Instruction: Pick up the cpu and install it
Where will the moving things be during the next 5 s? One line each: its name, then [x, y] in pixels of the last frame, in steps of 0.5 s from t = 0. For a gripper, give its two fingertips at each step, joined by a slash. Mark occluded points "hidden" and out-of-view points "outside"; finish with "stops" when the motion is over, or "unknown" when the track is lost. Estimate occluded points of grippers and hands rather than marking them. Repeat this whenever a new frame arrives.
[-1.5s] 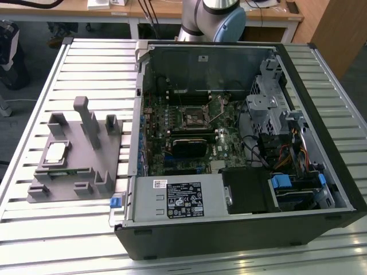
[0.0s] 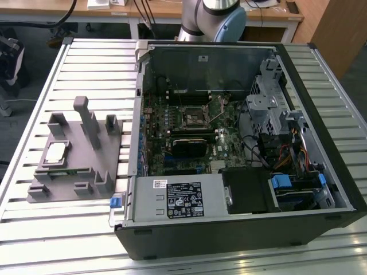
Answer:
black robot gripper: [0, 86]/[12, 84] [0, 94]/[15, 92] [0, 102]/[19, 100] [1, 106]/[22, 105] [3, 109]/[26, 108] [4, 112]/[30, 110] [6, 114]/[34, 113] [8, 117]/[38, 116] [9, 120]/[40, 119] [11, 123]/[42, 121] [14, 126]/[44, 124]

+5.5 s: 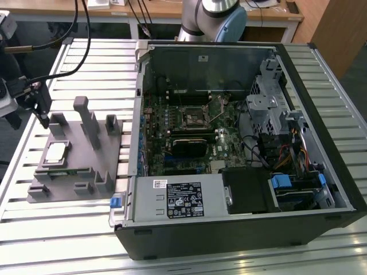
black robot gripper: [17, 129]/[46, 128] [19, 132]/[49, 131] [22, 135]/[51, 134] [24, 138]/[53, 136] [26, 140]/[54, 139] [27, 141]/[55, 140] [29, 143]/[56, 142] [30, 145]/[58, 144] [31, 146]/[59, 145] [33, 148]/[60, 147] [34, 149]/[61, 148]

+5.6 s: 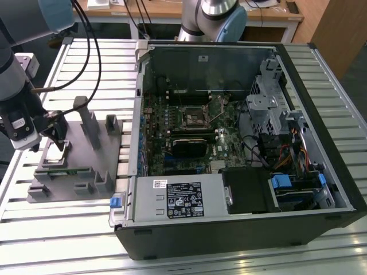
black robot gripper: [36, 151]/[62, 150] [37, 153]/[63, 152] [38, 154]/[65, 153] [40, 156]/[66, 155] [41, 156]/[66, 156] [43, 157]/[66, 156] stops

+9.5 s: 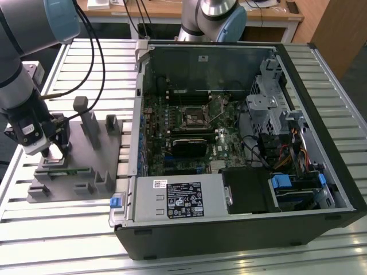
silver CPU chip: [56, 152] [54, 150] [52, 148] [50, 145] [48, 141] [45, 136] [42, 132] [39, 127] [37, 123] [34, 119] [31, 115]
black robot gripper: [45, 156]/[64, 156] [44, 155]/[63, 154] [42, 152]/[62, 151] [40, 149]/[60, 148] [37, 146]/[58, 144] [34, 141]/[56, 139] [30, 136]/[53, 134] [27, 132]/[50, 130] [24, 127]/[48, 126] [21, 123]/[45, 121] [18, 119]/[42, 117]

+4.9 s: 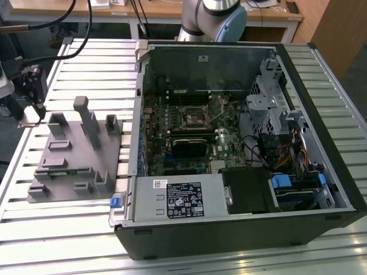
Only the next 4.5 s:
silver CPU chip: [32, 116] [28, 110] [24, 104] [19, 97] [15, 91] [18, 89] [23, 87] [27, 86] [32, 85] [35, 85]
black robot gripper: [19, 120]/[43, 118] [15, 115]/[40, 113] [10, 108]/[36, 107] [5, 102]/[32, 100] [1, 95]/[28, 94] [4, 93]/[31, 92] [9, 92]/[36, 91] [14, 91]/[41, 90] [19, 90]/[46, 89] [22, 89]/[49, 88]

